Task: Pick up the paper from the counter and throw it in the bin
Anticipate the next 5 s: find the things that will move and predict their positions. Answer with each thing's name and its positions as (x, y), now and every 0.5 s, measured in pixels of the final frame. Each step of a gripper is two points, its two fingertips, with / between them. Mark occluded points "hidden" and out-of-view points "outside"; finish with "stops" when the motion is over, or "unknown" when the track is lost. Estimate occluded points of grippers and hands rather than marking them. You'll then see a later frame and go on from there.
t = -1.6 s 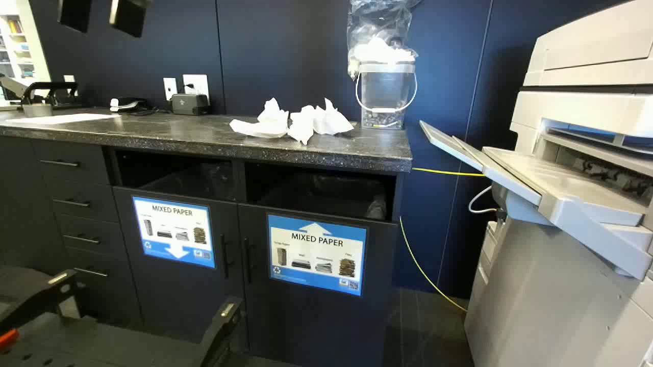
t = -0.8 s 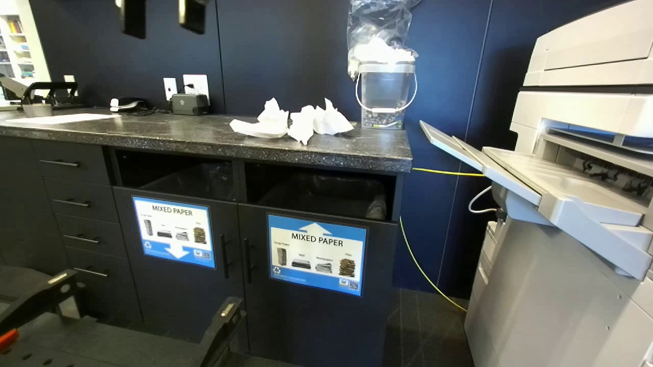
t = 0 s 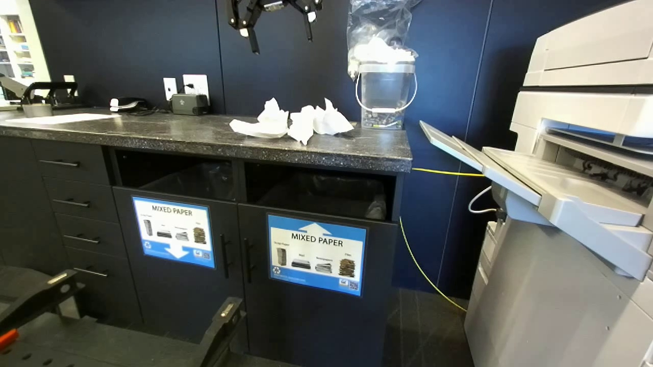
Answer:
gripper: (309, 41)/(259, 53) (320, 46)/(281, 57) (308, 66)/(279, 73) (307, 90)/(285, 98) (318, 105)/(298, 113) (317, 107)/(299, 116) (310, 112)/(295, 120) (313, 123)/(296, 131) (313, 130)/(304, 135) (312, 134)/(309, 135) (316, 139)/(315, 139)

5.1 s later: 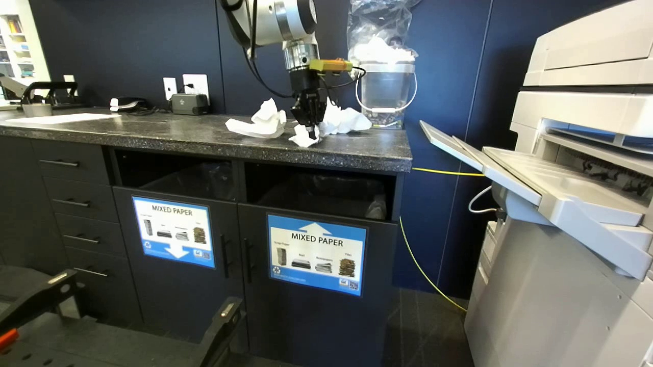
crumpled white paper: (307, 134) (282, 155) (258, 177) (235, 197) (244, 193) (252, 190) (260, 203) (265, 212) hidden hidden hidden
gripper: (315, 140)/(314, 140) (303, 149)/(301, 149) (271, 179)/(269, 180) (222, 207)/(219, 208) (212, 209)/(209, 209) (242, 198)/(239, 198) (251, 206)/(248, 206) (263, 229)/(261, 229) (296, 213)/(294, 214) (307, 204)/(305, 205) (314, 201)/(313, 201)

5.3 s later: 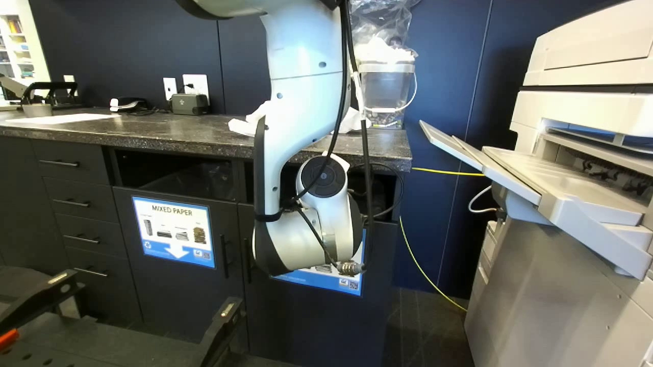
gripper: (315, 203)/(313, 203) (321, 197)/(320, 198) (322, 190)/(321, 191) (323, 192)/(309, 194) (331, 192)/(303, 196) (333, 206)/(304, 206) (333, 210)/(304, 206) (342, 205)/(312, 200) (329, 212)/(297, 207) (337, 203)/(300, 200) (360, 189)/(315, 190)

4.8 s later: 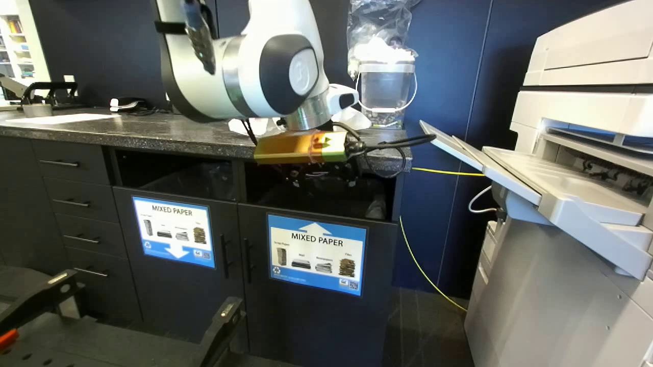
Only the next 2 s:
gripper: (348, 195)/(307, 195) (379, 179)/(327, 187) (346, 121)/(291, 141) (240, 37)/(181, 64) outside

